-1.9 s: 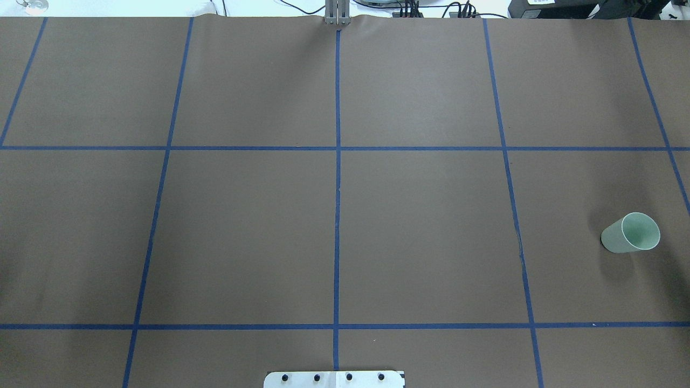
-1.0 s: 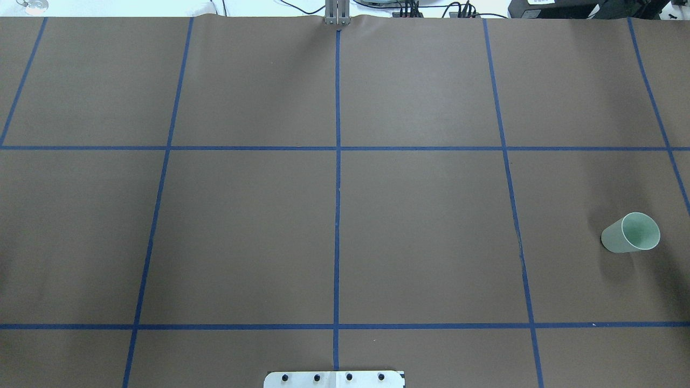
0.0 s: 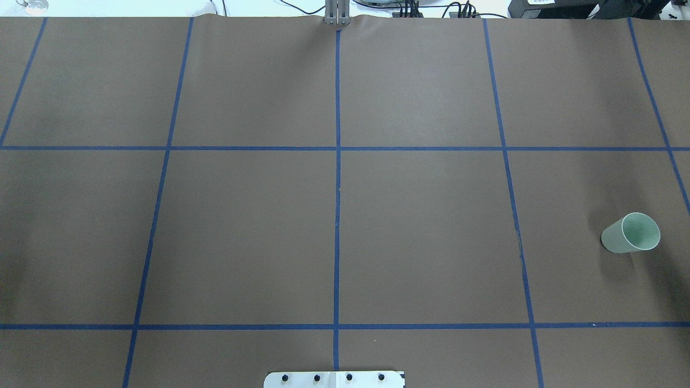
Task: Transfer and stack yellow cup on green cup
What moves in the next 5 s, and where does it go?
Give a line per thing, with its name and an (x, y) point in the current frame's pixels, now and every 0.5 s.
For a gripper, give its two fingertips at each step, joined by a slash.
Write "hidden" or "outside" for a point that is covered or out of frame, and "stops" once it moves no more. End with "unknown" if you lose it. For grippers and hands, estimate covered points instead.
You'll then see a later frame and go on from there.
yellow cup: hidden hidden hidden hidden (54, 60) (126, 100) (211, 141) (268, 162) (294, 160) (311, 164) (313, 168)
robot's left gripper: outside outside outside outside/(21, 73) (67, 56)/(78, 80) (142, 99)/(144, 127) (226, 141)/(225, 172) (285, 159)/(288, 191) (309, 154)/(313, 185) (321, 157)/(326, 189) (324, 161)/(329, 193)
robot's right gripper: outside outside outside outside outside (662, 103)/outside (596, 84)/(629, 86) (496, 91)/(534, 100) (409, 129)/(452, 139) (355, 162)/(400, 172) (334, 171)/(381, 182)

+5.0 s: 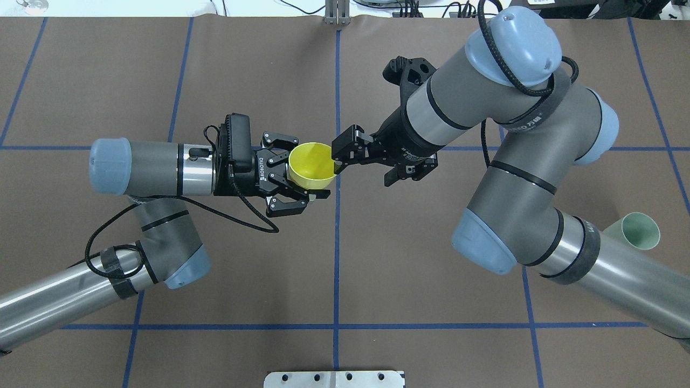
yellow cup: (313, 168) (314, 173) (318, 177) (321, 179) (319, 179) (326, 176) (342, 167) (388, 127) (484, 89) (552, 75) (596, 77)
robot's left gripper: (324, 161)/(329, 193) (323, 164)/(328, 197) (329, 167)/(334, 201) (332, 170)/(337, 203) (332, 170)/(337, 204) (329, 166)/(335, 208) (323, 160)/(331, 205) (321, 159)/(330, 203) (318, 150)/(329, 193) (294, 116)/(310, 156) (238, 61)/(261, 95)
robot's right gripper: (334, 171)/(381, 182) (329, 170)/(376, 182) (324, 173)/(371, 185) (322, 179)/(367, 190) (336, 186)/(344, 188) (340, 184)/(343, 185) (356, 175)/(358, 176) (403, 136)/(405, 136) (492, 90)/(494, 90) (582, 71)/(584, 71) (625, 72)/(627, 72)

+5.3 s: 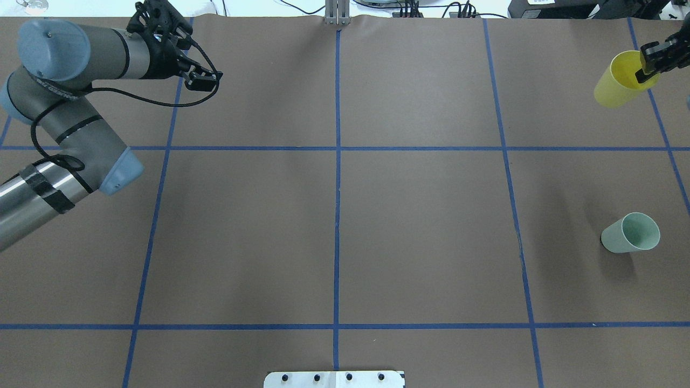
yellow cup: (623, 79) (631, 87) (637, 93) (639, 95) (643, 99) (656, 119) (677, 181) (667, 217) (661, 222) (658, 223) (653, 224)
robot's left gripper: (194, 47)/(221, 77) (118, 37)/(151, 66) (9, 33)/(48, 65) outside outside outside outside stops
robot's right gripper: (638, 79)/(640, 79) (645, 87)/(647, 86) (653, 95)/(655, 95) (655, 97)/(657, 96) (657, 99)/(659, 98) (676, 127)/(678, 126) outside (685, 220)/(687, 220) (675, 224)/(677, 224) stops

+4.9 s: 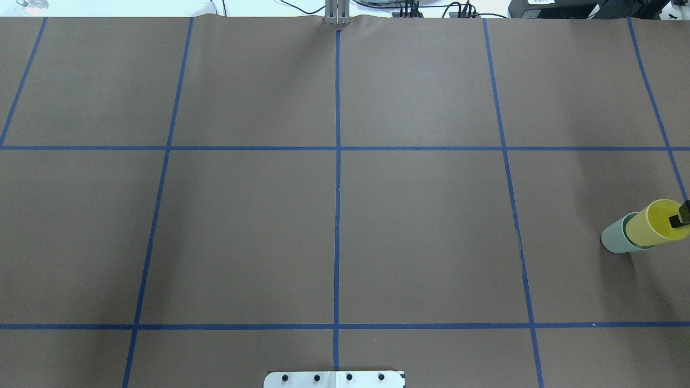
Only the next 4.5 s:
yellow cup: (657, 223) (642, 229) stops
robot's right gripper: (673, 224)/(676, 224) (660, 221)/(688, 220) (676, 216)/outside outside outside outside stops

